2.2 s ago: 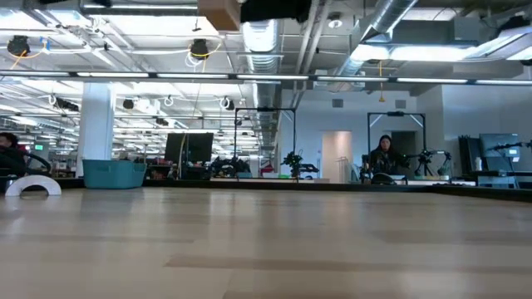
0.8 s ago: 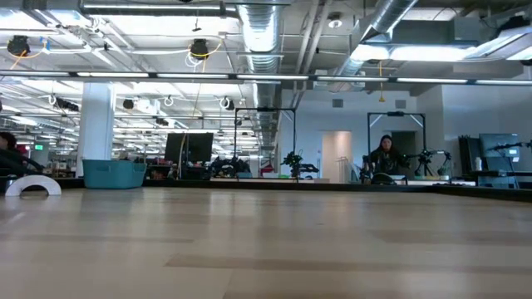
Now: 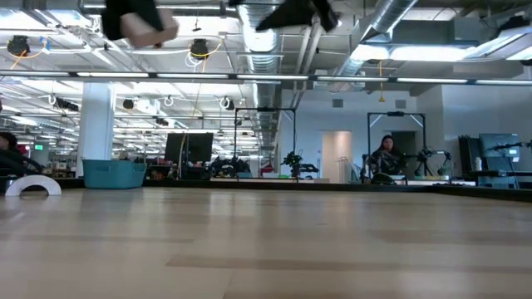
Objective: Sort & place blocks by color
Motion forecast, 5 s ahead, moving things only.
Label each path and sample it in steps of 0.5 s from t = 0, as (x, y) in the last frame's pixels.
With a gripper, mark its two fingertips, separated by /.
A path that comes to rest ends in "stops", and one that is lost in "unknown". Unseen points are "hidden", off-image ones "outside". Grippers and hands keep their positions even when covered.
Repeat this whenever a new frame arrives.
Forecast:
robot's left gripper: (162, 43)/(163, 33) outside outside outside outside outside outside outside (14, 99)/outside (64, 101)/(38, 86) (78, 113)/(74, 100)
robot's right gripper: outside/(256, 24) (231, 40)/(258, 66) (178, 87)/(209, 120) (112, 60)/(146, 104) (118, 64)/(152, 103) (31, 97)/(81, 131) outside/(47, 135) (16, 122)/(63, 154) (26, 114)/(72, 147) (37, 102)/(75, 125) (55, 130)/(88, 139)

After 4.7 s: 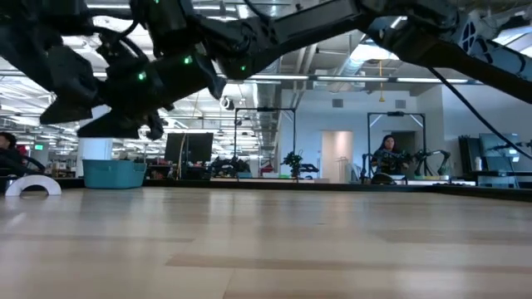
robot's left gripper: (72, 106)/(54, 92) (96, 107)/(97, 94) (122, 110)/(126, 95) (127, 99)/(129, 90) (145, 95)/(150, 86) (140, 101)/(146, 89) (111, 106)/(119, 96) (75, 114)/(83, 105) (60, 156)/(68, 150) (49, 175)/(58, 175) (29, 190)/(32, 193)
robot's right gripper: (45, 121)/(82, 136) (61, 141)/(93, 153) (74, 154)/(103, 164) (76, 143)/(104, 154) (77, 148)/(104, 152) (78, 159)/(106, 164) (69, 193)/(95, 192) (58, 195)/(87, 191) (142, 109)/(162, 118) (229, 75)/(243, 86) (268, 5)/(284, 20)

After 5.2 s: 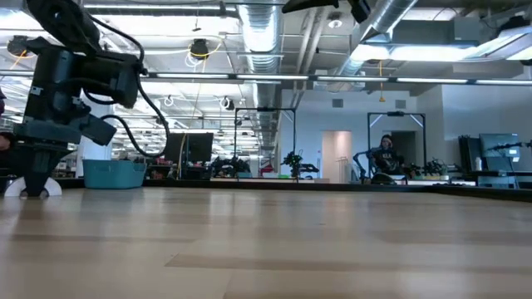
pale arch block: (33, 185) (52, 183) (145, 127) (120, 90) (3, 71) (3, 35) hidden hidden hidden hidden hidden
robot's left gripper: (34, 193)/(35, 196) (43, 190)/(44, 192) (130, 145)/(134, 144) (142, 102)/(140, 95) outside outside (4, 40)/outside outside outside outside outside
robot's right gripper: outside/(283, 13) outside (363, 8)/(364, 9) (371, 15)/(371, 16) (356, 17)/(356, 18) outside outside outside outside (302, 2)/(303, 3) (300, 2)/(301, 4)

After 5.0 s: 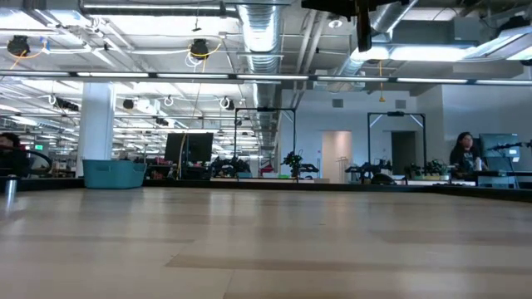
robot's left gripper: outside outside (200, 12)/outside (222, 28)/(222, 27) (220, 22)/(220, 22) (194, 18)/(194, 18) (165, 37)/(165, 37) (152, 50)/(152, 50) (146, 61)/(146, 61) (141, 51)/(141, 51) (136, 52)/(136, 52)
robot's right gripper: (300, 2)/(301, 4) outside outside outside outside outside outside outside (407, 20)/(407, 20) (424, 8)/(424, 8) (454, 2)/(453, 2)

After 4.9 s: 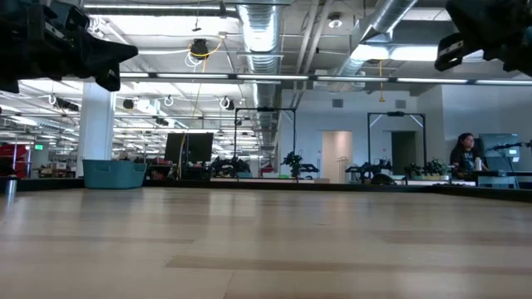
robot's left gripper: (137, 49)/(137, 49) (141, 65)/(141, 65) (144, 71)/(144, 71) stops
robot's right gripper: (447, 4)/(446, 4) (429, 38)/(429, 38) (423, 73)/(422, 74) (422, 79)/(420, 80) stops

